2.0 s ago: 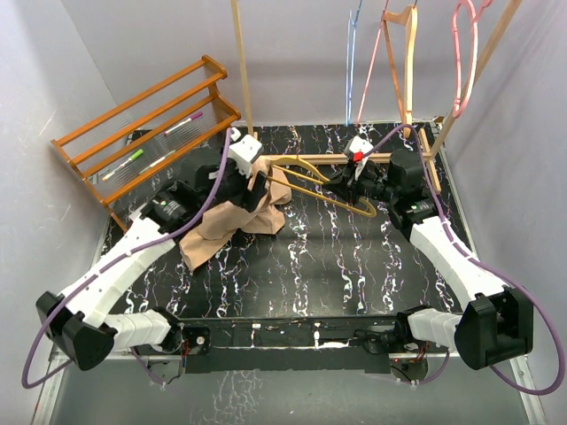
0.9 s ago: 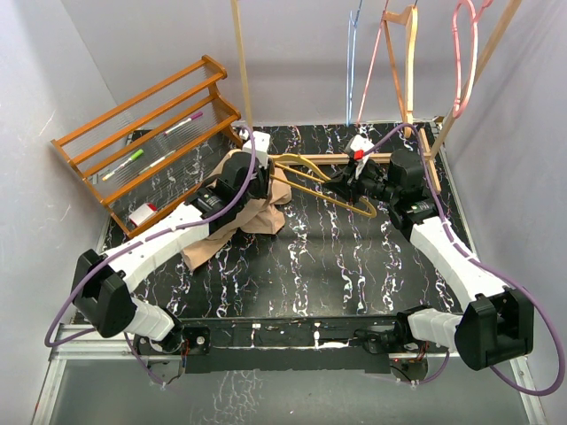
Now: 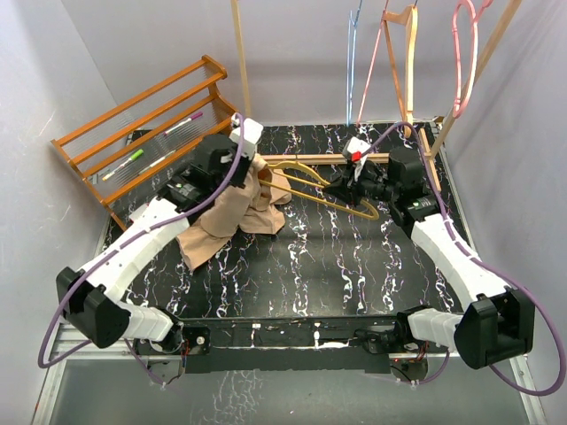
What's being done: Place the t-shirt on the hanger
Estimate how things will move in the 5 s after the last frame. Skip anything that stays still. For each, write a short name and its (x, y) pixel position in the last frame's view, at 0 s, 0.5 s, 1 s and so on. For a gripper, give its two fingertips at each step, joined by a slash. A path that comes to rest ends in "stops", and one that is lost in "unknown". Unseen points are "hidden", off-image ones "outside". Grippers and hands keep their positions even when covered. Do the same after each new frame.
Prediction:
yellow hanger: (299, 183) (293, 181) (293, 177) (293, 174) (292, 171) (294, 169) (294, 174) (293, 172) stops
robot's left gripper: (246, 163)/(248, 164) (230, 163)/(231, 165) (229, 135)/(230, 137) (259, 144)/(260, 146) (260, 123)/(261, 125) (267, 126)/(268, 128) (272, 141)/(275, 147) (258, 130)/(279, 159) (233, 151)/(252, 168) (234, 187)/(255, 197) (244, 182)/(245, 182)
robot's right gripper: (323, 187)/(324, 185) (314, 183)/(315, 181) (313, 177)/(313, 174) (310, 168)/(311, 166) (311, 173)/(311, 171) stops

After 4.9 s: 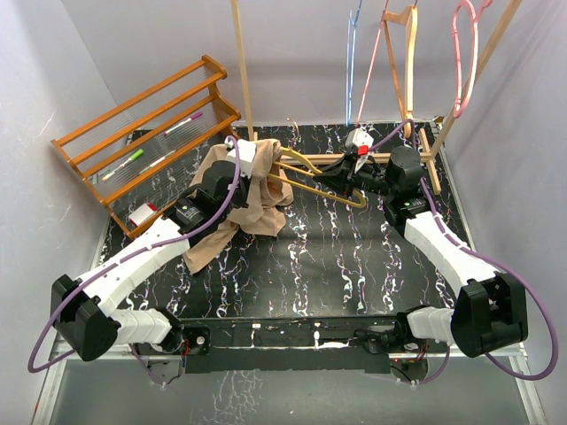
robot's left gripper: (243, 183)/(246, 184) (244, 171)/(245, 171) (236, 157)/(237, 159) (254, 172)/(255, 174) (256, 169)/(257, 171) (227, 148)/(250, 173) (241, 139)/(260, 157) (251, 173)/(271, 187) (258, 172)/(260, 173) (251, 160)/(252, 161) (241, 155)/(242, 156)

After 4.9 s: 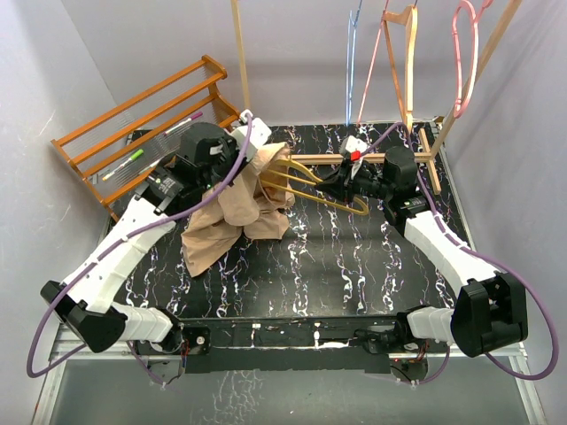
tan t-shirt: (235, 206) (238, 207) (240, 205) (241, 202) (243, 202) (244, 203) (245, 205) (245, 205) (245, 207) (245, 211) (241, 215)
robot's left gripper: (241, 156)/(242, 158) (263, 165)/(264, 166) (254, 158)/(255, 159) (233, 184)/(234, 185) (230, 177)/(247, 196) (242, 149)/(260, 171) (278, 159)/(293, 174) (281, 157)/(282, 158) (276, 162)/(277, 164) (275, 162)/(284, 178) (276, 159)/(289, 186)

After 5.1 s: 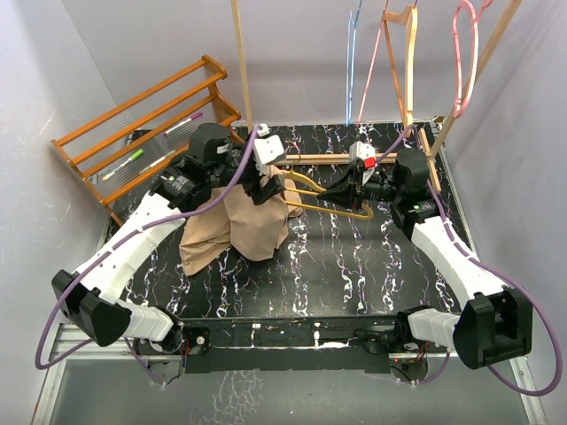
tan t-shirt: (239, 217) (237, 220) (236, 221) (229, 224) (221, 228) (212, 230) stops
yellow hanger: (296, 189) (294, 192) (294, 192) (278, 187) (261, 179) (251, 164) (253, 157) (254, 156) (254, 157) (254, 158) (255, 162)
robot's left gripper: (275, 160)/(286, 188) (275, 171)/(280, 200) (281, 182)/(282, 186) (275, 182)/(275, 185) (246, 173)/(247, 176) (234, 159)/(236, 162) (238, 154)/(240, 156) (235, 152)/(237, 155) (235, 154)/(237, 156) (236, 155)/(238, 157) (236, 158)/(238, 161)
robot's right gripper: (316, 194)/(316, 191) (315, 196)/(316, 194) (316, 196)/(316, 194) (316, 194)/(318, 184) (319, 171)/(329, 158) (329, 172)/(340, 165) (289, 194)/(301, 191) (266, 200)/(279, 198) (244, 209)/(256, 205) (255, 204)/(258, 203) (269, 200)/(271, 200)

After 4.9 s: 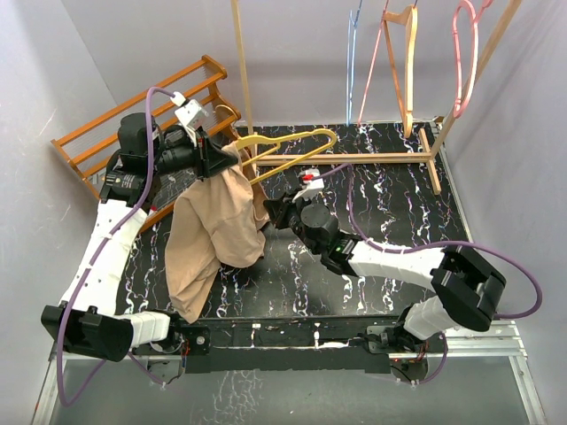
tan t-shirt: (214, 226) (217, 232) (222, 237) (217, 241) (216, 240) (216, 240) (216, 240) (216, 241) (216, 241) (219, 241) (225, 242)
yellow hanger: (255, 160) (253, 175) (248, 189) (240, 196) (238, 192) (238, 191) (238, 192) (238, 192) (238, 194) (239, 199) (241, 203)
robot's left gripper: (236, 156)/(238, 159) (232, 169)/(234, 172) (229, 187)/(231, 190) (224, 195)/(225, 199) (224, 188)/(226, 191) (225, 187)/(226, 190) (225, 188)/(226, 191) (225, 189)/(226, 192) (225, 190)/(226, 193) (223, 196)/(225, 199) (223, 203)/(225, 206)
robot's right gripper: (266, 200)/(268, 200) (303, 191)/(305, 191) (320, 181)/(322, 182) (348, 171)/(350, 172) (317, 185)/(327, 189) (293, 200)/(302, 207) (284, 203)/(292, 211) (273, 202)/(281, 209) (289, 199)/(290, 200) (311, 197)/(312, 198) (320, 189)/(322, 190)

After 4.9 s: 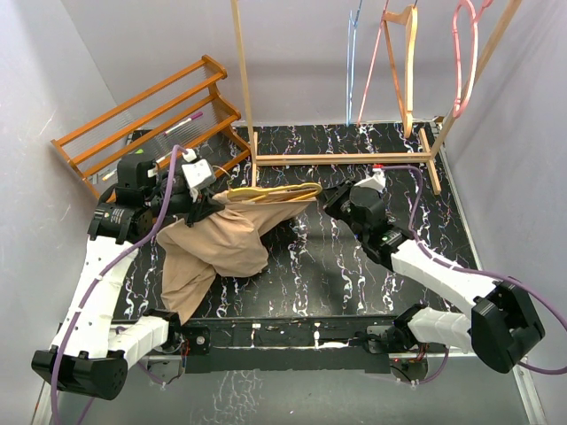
tan t-shirt: (224, 243) (231, 240) (234, 236) (235, 238) (235, 238) (237, 235) (241, 230) (247, 224) (252, 221) (257, 217) (262, 212)
yellow hanger: (240, 203) (245, 202) (245, 195) (247, 199) (248, 200) (251, 196) (256, 187) (260, 182) stops
robot's left gripper: (223, 202)/(225, 206) (224, 203)/(226, 207) (223, 193)/(225, 196) (223, 204)/(225, 207) (221, 208)/(222, 212) (225, 203)/(227, 206) (233, 188)/(234, 191) (239, 185)/(241, 188) (240, 182)/(242, 185) (242, 182)/(244, 185) (239, 189)/(241, 192)
robot's right gripper: (319, 190)/(321, 191) (326, 180)/(328, 181) (327, 178)/(329, 179) (323, 177)/(325, 178) (324, 177)/(326, 177) (314, 170)/(316, 170) (305, 167)/(307, 167) (295, 163)/(297, 163) (283, 162)/(286, 162) (279, 159)/(281, 159) (266, 152)/(269, 152)

